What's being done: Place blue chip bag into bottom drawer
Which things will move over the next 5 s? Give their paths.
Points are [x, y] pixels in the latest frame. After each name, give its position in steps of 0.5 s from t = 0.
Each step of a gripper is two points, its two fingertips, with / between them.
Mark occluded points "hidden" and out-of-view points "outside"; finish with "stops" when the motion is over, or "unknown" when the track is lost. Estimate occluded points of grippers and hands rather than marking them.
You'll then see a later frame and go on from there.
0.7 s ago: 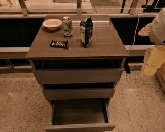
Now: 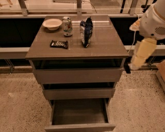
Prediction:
blue chip bag: [87, 31] [87, 31] [87, 31] [87, 31] [87, 31] [87, 28] [89, 20] [95, 17] [99, 25] [101, 37] [99, 45]
robot gripper: [134, 69]/[130, 66] [112, 53]/[110, 50] [95, 40]/[95, 37] [82, 32]/[84, 27] [79, 30]/[82, 25] [81, 26]/[83, 21] [84, 16]/[85, 12] [90, 13]/[92, 8] [94, 22]/[97, 17] [97, 34]/[99, 30] [95, 41]/[97, 37]

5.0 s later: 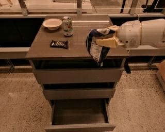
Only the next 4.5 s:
blue chip bag: [99, 45] [99, 64] [99, 82] [99, 95] [100, 98] [102, 102] [105, 107] [104, 107] [103, 108] [103, 108]
robot gripper: [95, 41]/[97, 37] [96, 60]/[98, 56] [98, 79]/[99, 76] [98, 92]/[100, 89] [98, 95]/[100, 92] [101, 99]/[103, 97] [104, 104]/[105, 102] [103, 105]/[105, 102] [103, 105]/[104, 103] [102, 106]/[104, 104]

